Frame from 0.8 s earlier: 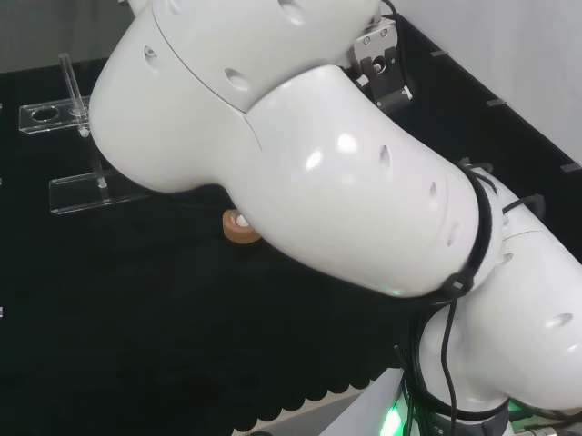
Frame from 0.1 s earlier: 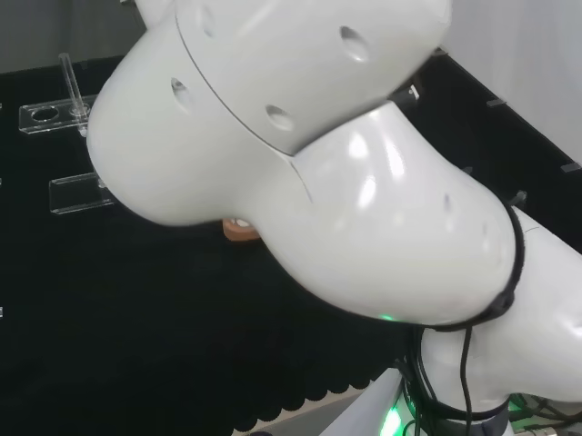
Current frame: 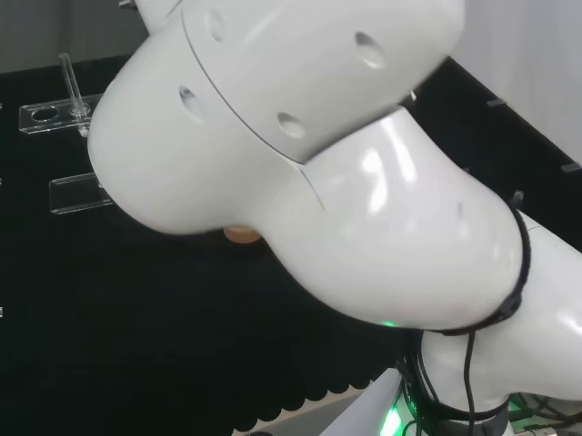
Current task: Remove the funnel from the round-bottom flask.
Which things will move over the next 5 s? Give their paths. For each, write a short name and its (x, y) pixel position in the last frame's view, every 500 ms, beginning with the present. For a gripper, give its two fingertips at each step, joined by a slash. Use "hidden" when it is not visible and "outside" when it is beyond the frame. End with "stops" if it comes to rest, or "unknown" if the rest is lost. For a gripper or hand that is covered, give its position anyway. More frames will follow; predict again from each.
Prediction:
robot gripper: (382, 127)/(346, 142) (344, 130)/(310, 151) (307, 132)/(276, 160) (276, 132)/(244, 162) (261, 137)/(229, 168) (256, 146)/(225, 174) (252, 155)/(226, 178) (246, 160)/(230, 175) (240, 161)/(227, 172) (233, 156)/(221, 167) (227, 147)/(215, 158)

